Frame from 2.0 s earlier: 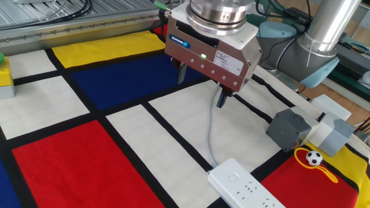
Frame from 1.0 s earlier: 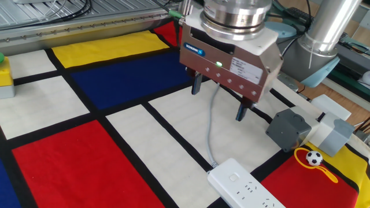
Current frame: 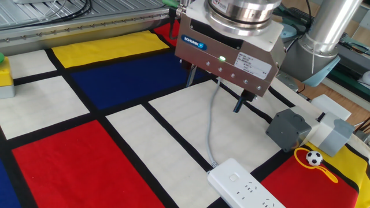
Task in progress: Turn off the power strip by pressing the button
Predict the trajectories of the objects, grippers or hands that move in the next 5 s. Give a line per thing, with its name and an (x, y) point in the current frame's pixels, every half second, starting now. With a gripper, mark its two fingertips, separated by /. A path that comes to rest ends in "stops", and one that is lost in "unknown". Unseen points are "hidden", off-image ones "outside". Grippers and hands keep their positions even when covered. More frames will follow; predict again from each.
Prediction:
robot gripper: (188, 87)/(235, 112) (186, 89)/(234, 114) (187, 109)/(242, 127) (181, 104)/(232, 127) (180, 109)/(232, 135) (183, 114)/(235, 141) (181, 114)/(230, 143) (178, 115)/(228, 142) (174, 113)/(226, 138) (175, 107)/(226, 135) (180, 103)/(228, 132)

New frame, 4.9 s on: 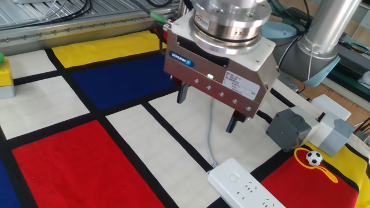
robot gripper: (180, 103)/(228, 132) (181, 104)/(228, 133) (177, 109)/(226, 137) (170, 106)/(219, 134) (164, 97)/(210, 126) (167, 97)/(209, 125) (170, 98)/(207, 124) (175, 99)/(206, 123) (180, 102)/(207, 124) (182, 104)/(208, 127) (181, 106)/(206, 130)

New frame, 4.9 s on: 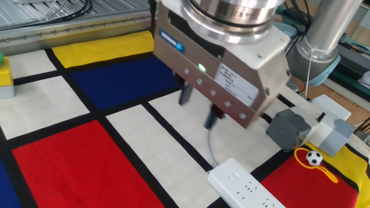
robot gripper: (182, 105)/(207, 128) (177, 111)/(202, 135) (173, 117)/(198, 141) (171, 124)/(195, 148) (170, 130)/(194, 154) (169, 134)/(194, 159) (168, 138)/(194, 163) (168, 142)/(194, 167) (167, 145)/(194, 170) stops

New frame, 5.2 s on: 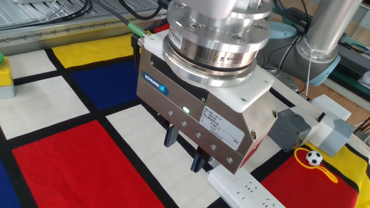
robot gripper: (167, 146)/(194, 171) (168, 146)/(194, 171) (172, 144)/(199, 168) (186, 134)/(212, 156) (199, 131)/(224, 151) (207, 135)/(230, 153) (212, 138)/(235, 155) (210, 134)/(240, 155) (207, 130)/(245, 155) (203, 128)/(250, 157) (201, 129)/(245, 159)

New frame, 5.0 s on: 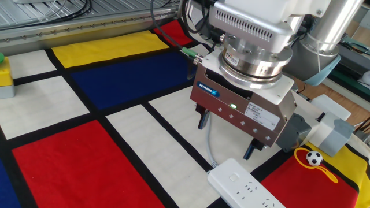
robot gripper: (201, 129)/(245, 159) (198, 125)/(240, 157) (193, 120)/(234, 153) (192, 122)/(233, 154) (190, 131)/(229, 164) (194, 139)/(227, 167) (197, 145)/(225, 170) (197, 145)/(234, 177) (199, 145)/(234, 178) (200, 144)/(234, 179) (202, 147)/(230, 177)

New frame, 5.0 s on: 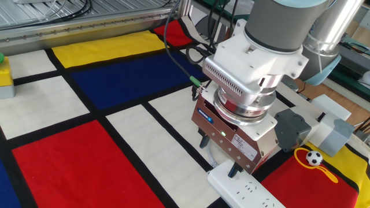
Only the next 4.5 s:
robot gripper: (202, 147)/(230, 177) (203, 150)/(230, 177) (204, 151)/(231, 177) (206, 152)/(233, 178) (203, 148)/(236, 179) (202, 147)/(236, 180) (202, 148)/(235, 180) (204, 150)/(235, 179) (206, 150)/(234, 177) (208, 147)/(237, 172)

